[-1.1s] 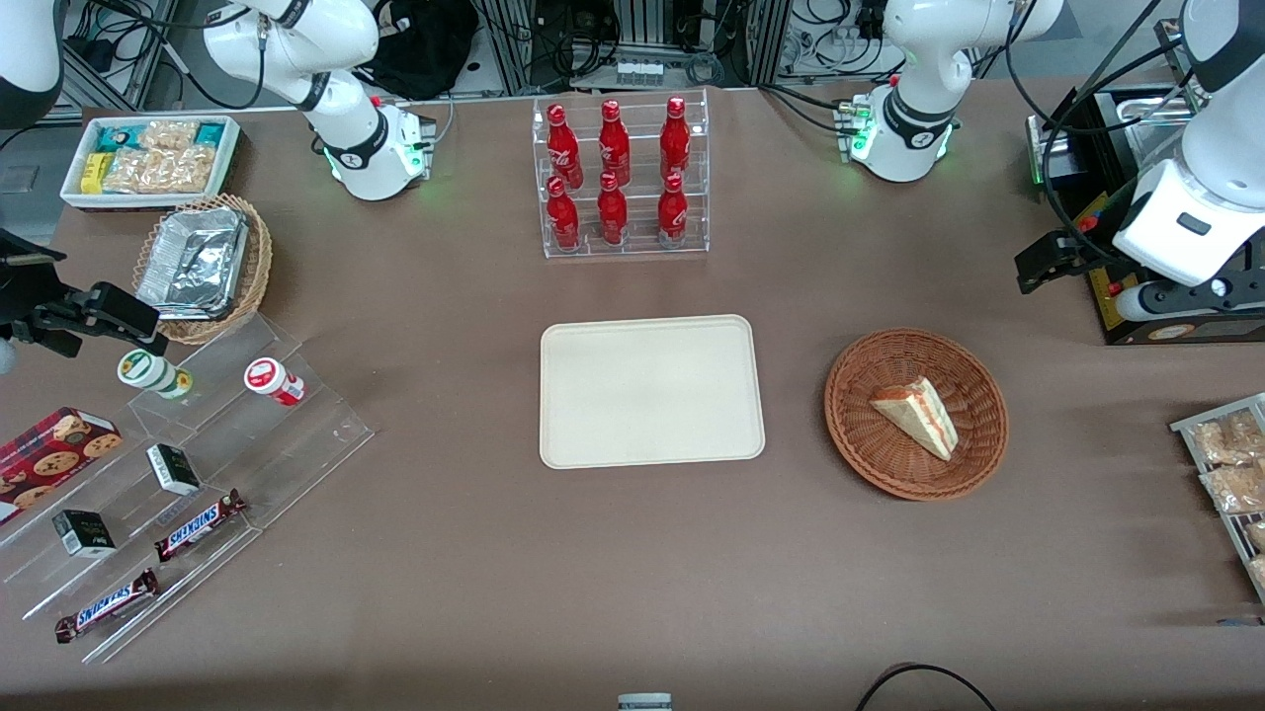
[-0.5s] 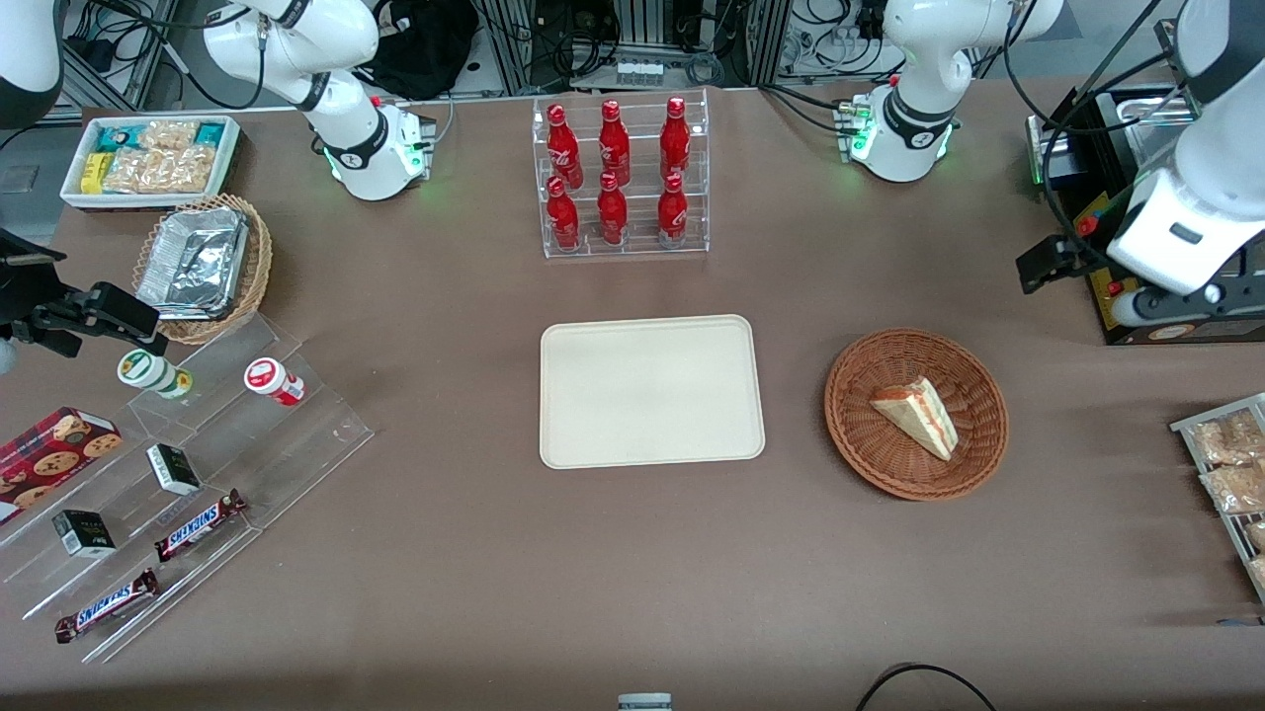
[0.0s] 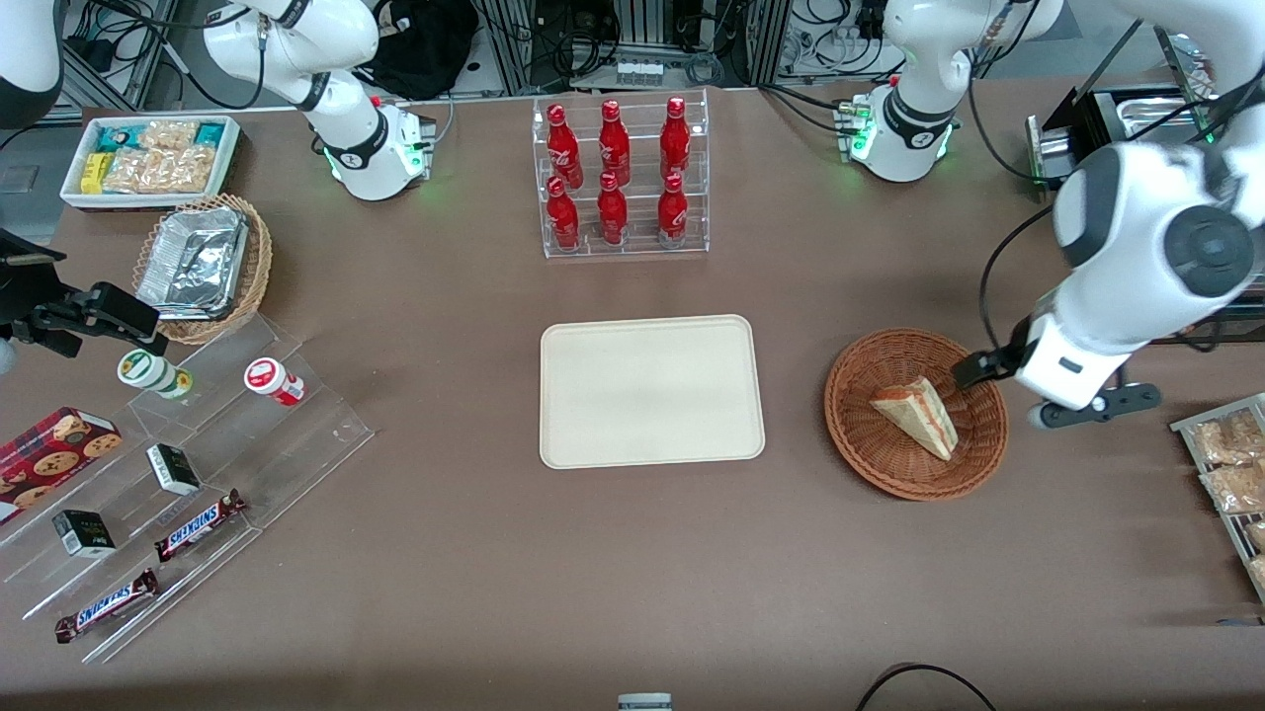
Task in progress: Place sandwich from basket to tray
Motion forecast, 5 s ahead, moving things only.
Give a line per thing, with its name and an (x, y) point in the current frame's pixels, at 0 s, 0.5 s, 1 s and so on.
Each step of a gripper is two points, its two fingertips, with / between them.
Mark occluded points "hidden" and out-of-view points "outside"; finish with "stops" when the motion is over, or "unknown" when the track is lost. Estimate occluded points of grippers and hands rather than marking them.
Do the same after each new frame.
triangular sandwich: (917, 417) (917, 417) (917, 417) (918, 417) (915, 413) (874, 402) (791, 396) (708, 390) (662, 386) stops
gripper: (965, 382)/(1029, 367) (928, 406)/(971, 373) (905, 419)/(941, 385) (903, 412)/(929, 385) (932, 403)/(945, 391) (828, 370)/(838, 366) (713, 359)/(722, 358) (653, 362)/(661, 361) (657, 365)/(665, 364) (654, 362)/(665, 361) (638, 356)/(680, 350)

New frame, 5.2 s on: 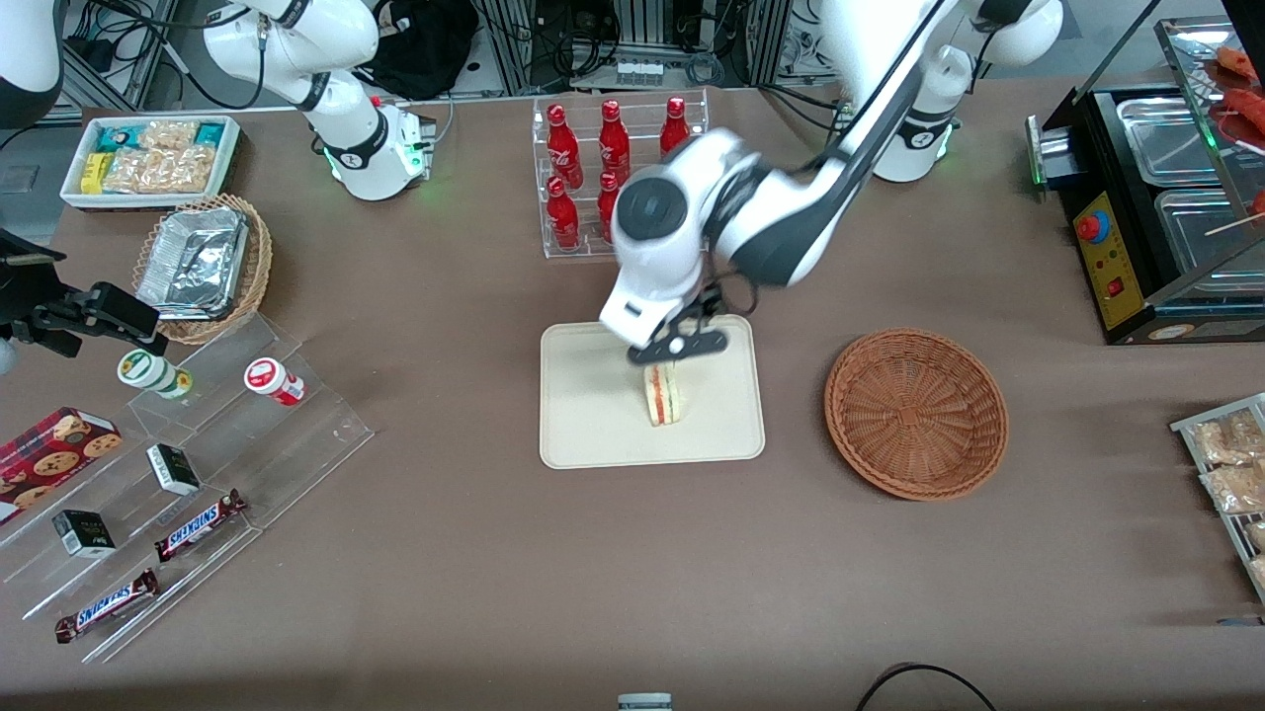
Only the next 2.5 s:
gripper: (645, 334)/(702, 323) (827, 268)/(895, 245) (987, 253)/(1063, 240) (1033, 258)/(1114, 252) (1021, 278)/(1103, 275) (1038, 292)/(1123, 288)

